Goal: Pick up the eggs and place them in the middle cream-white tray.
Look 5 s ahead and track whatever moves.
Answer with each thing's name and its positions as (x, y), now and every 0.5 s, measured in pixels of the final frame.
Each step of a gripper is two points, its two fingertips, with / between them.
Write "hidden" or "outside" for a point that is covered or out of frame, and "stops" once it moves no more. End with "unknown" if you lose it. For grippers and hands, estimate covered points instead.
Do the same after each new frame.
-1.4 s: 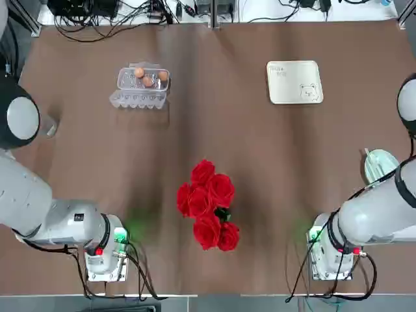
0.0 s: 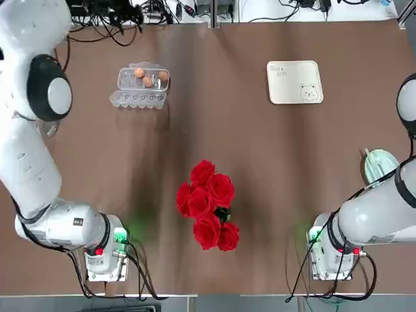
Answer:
brown egg: (163, 76) (163, 76) (163, 76) (163, 76) (161, 76) (159, 74) (163, 66) (197, 72) (223, 88) (228, 93) (228, 96)
left gripper: (123, 35)/(141, 33) (134, 49)/(150, 46) (144, 64)/(159, 60) (153, 76)/(166, 72) (156, 79)/(167, 75) (155, 77)/(164, 73) (158, 69)/(168, 66) (192, 74)/(202, 71) (218, 91)/(228, 87) (213, 86)/(225, 81) (201, 76)/(216, 70)

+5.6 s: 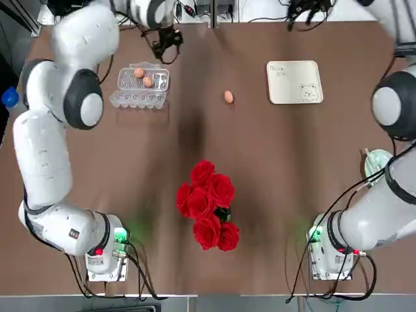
brown egg: (229, 97) (229, 97) (229, 97) (229, 97) (229, 97) (230, 97) (231, 97) (233, 97) (254, 77) (298, 49) (306, 58)
brown egg: (148, 81) (148, 81) (148, 81) (147, 80) (147, 79) (145, 73) (145, 61) (151, 53) (166, 47) (211, 64) (217, 75)
left gripper: (162, 62)/(179, 55) (128, 60)/(142, 53) (133, 73)/(145, 66) (137, 78)/(148, 71) (141, 82)/(151, 76) (141, 77)/(150, 72) (140, 65)/(151, 61) (146, 58)/(157, 53) (161, 51)/(172, 46) (205, 68)/(215, 62) (212, 79)/(222, 73)
right gripper: (289, 30)/(307, 24) (244, 62)/(259, 55) (229, 81)/(244, 73) (226, 90)/(241, 83) (223, 98)/(238, 92) (224, 101)/(237, 95) (226, 101)/(237, 95) (228, 101)/(237, 96) (249, 81)/(259, 75) (292, 52)/(304, 46) (300, 61)/(311, 55)

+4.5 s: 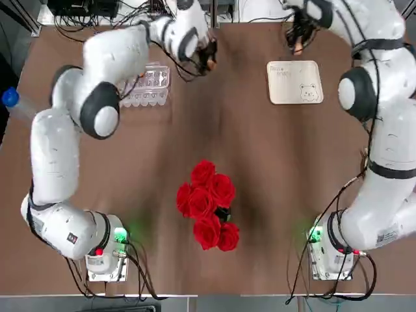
brown egg: (298, 49) (306, 58) (314, 66) (314, 73) (313, 76) (311, 77) (309, 77) (307, 78) (306, 78) (307, 78) hidden
brown egg: (211, 64) (217, 75) (224, 86) (226, 88) (228, 85) stops
left gripper: (205, 68)/(215, 62) (212, 79)/(222, 73) (220, 90)/(228, 84) (219, 92)/(229, 82) (208, 77)/(220, 66) (171, 64)/(183, 56) (141, 66)/(153, 59) (128, 70)/(140, 64) (129, 71)/(141, 65) (131, 74)/(142, 68) (132, 74)/(142, 68)
right gripper: (292, 52)/(304, 46) (300, 61)/(311, 55) (308, 70)/(318, 63) (309, 77)/(319, 71) (308, 79)/(320, 72) (306, 79)/(319, 72) (303, 67)/(317, 59) (283, 60)/(299, 51) (248, 64)/(264, 58) (231, 69)/(245, 65) (228, 76)/(241, 71)

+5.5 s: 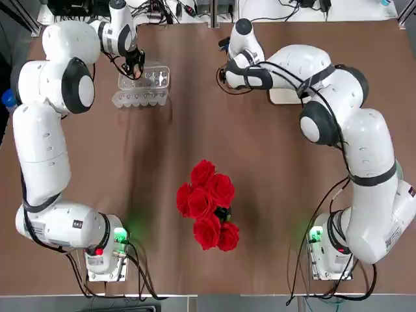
brown egg: (230, 82) hidden hidden hidden hidden (259, 75) (289, 67) (298, 71) (296, 73) stops
brown egg: (137, 69) (135, 62) (135, 54) (140, 51) (151, 48) (166, 47) (199, 59) (216, 72) (221, 82) (221, 86) (221, 87)
left gripper: (133, 73)/(142, 69) (130, 66)/(140, 61) (130, 58)/(140, 54) (136, 56)/(145, 51) (147, 52)/(156, 48) (162, 52)/(171, 47) (194, 64)/(203, 58) (212, 76)/(221, 69) (216, 86)/(225, 79) (216, 89)/(226, 80) (213, 88)/(228, 73)
right gripper: (224, 83)/(237, 77) (225, 85)/(236, 80) (226, 85)/(236, 80) (230, 84)/(240, 79) (240, 81)/(250, 76) (254, 77)/(264, 72) (284, 70)/(294, 65) (293, 73)/(303, 68) (292, 75)/(301, 70) stops

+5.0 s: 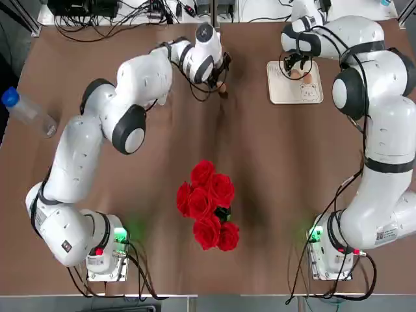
left gripper: (213, 88)/(228, 73) (196, 56)/(212, 44) (145, 23)/(163, 14) outside outside outside outside outside outside outside outside
right gripper: (289, 76)/(302, 69) (288, 76)/(304, 68) (270, 64)/(287, 57) (233, 67)/(249, 63) (221, 74)/(237, 71) (217, 84)/(231, 81) (216, 89)/(229, 85) (217, 90)/(229, 86) stops

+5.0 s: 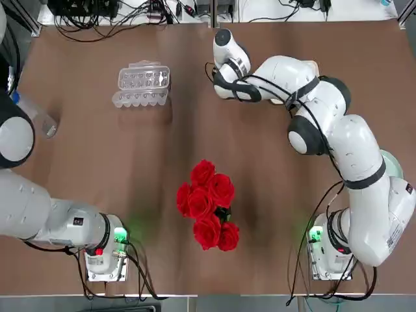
brown egg: hidden hidden hidden hidden (242, 90) (259, 86) (276, 77) (283, 76) (281, 77) stops
right gripper: (219, 92)/(229, 88) (219, 92)/(229, 88) (219, 92)/(229, 88) (219, 92)/(229, 88) (234, 92)/(243, 88) (254, 88)/(264, 84) (272, 80)/(282, 76) (278, 79)/(288, 75) (276, 80)/(288, 76) (273, 81)/(288, 76) (274, 76)/(291, 71)

